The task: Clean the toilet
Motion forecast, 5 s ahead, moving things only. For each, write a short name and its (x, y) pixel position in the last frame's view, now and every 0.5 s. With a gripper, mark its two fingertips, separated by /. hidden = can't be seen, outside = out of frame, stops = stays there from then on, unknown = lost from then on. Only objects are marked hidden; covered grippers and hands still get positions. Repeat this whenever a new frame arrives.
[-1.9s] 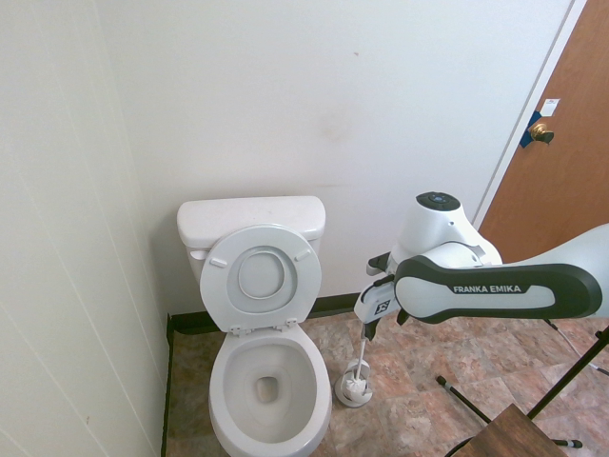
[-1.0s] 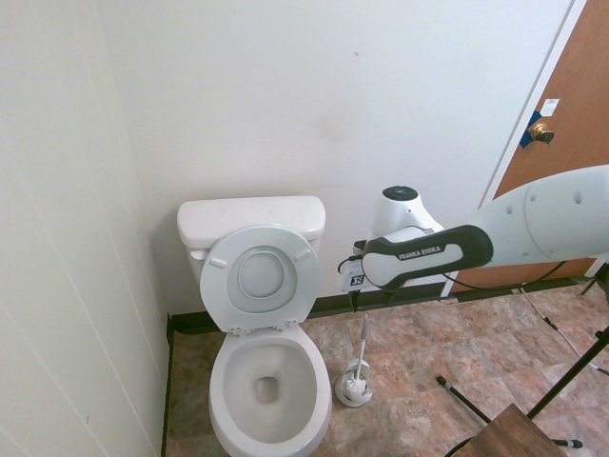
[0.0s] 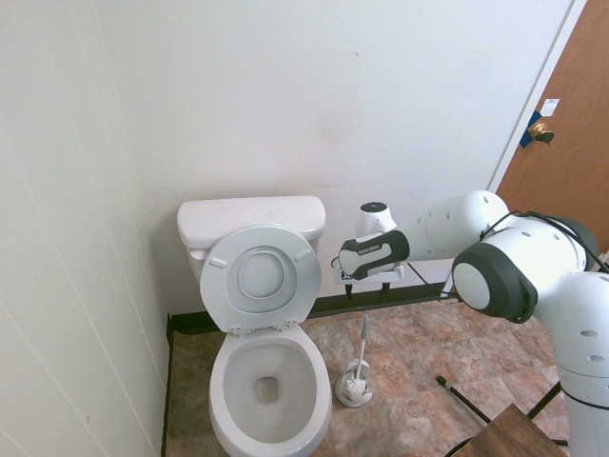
white toilet brush: (359, 362) (359, 362) (359, 362) (359, 362) (359, 362) (359, 362) (359, 361) (361, 361) (367, 360) (372, 350) (367, 331)
robot gripper: (351, 304)/(382, 302) (351, 311)/(379, 311) (350, 320)/(376, 321) (352, 328)/(377, 329) (351, 330)/(375, 332) (354, 329)/(370, 331) (358, 329)/(369, 330) (362, 331)/(370, 330) (369, 331)/(377, 330) (376, 319)/(385, 317) (372, 298)/(382, 296)

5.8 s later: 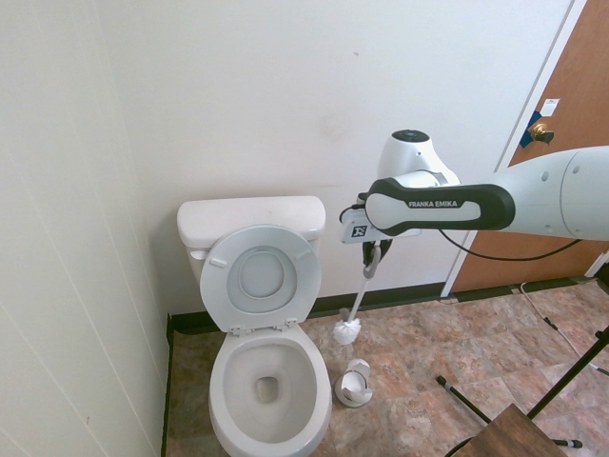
white toilet brush: (359, 301) (317, 323) (276, 346) (262, 351) (254, 354) (245, 360) (248, 370) (258, 383) (279, 376) (288, 357) (275, 353)
robot gripper: (366, 266)/(378, 261) (323, 289)/(333, 285) (279, 313)/(288, 309) (263, 321)/(271, 317) (250, 327)/(259, 323) (237, 336)/(245, 332) (240, 348)/(249, 344) (251, 362)/(261, 357) (277, 354)/(287, 349) (291, 332)/(301, 328) (277, 328)/(286, 325)

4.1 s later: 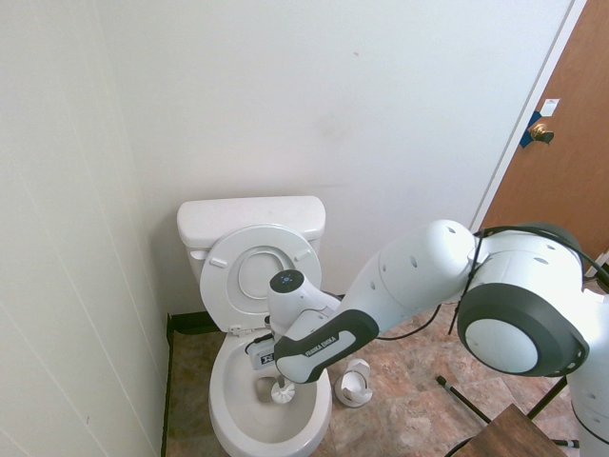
white toilet brush: (285, 370) (289, 352) (269, 354) (254, 354) (267, 336) (312, 309) (353, 303) (364, 309) (367, 329) (369, 349) (368, 360)
robot gripper: (285, 348)/(294, 343) (293, 327)/(303, 323) (270, 330)/(279, 326) (251, 329)/(260, 325) (266, 311)/(276, 307) (315, 289)/(325, 284) (359, 283)/(369, 279) (371, 287)/(380, 284) (372, 306)/(381, 306) (374, 326)/(383, 328) (372, 337)/(381, 340)

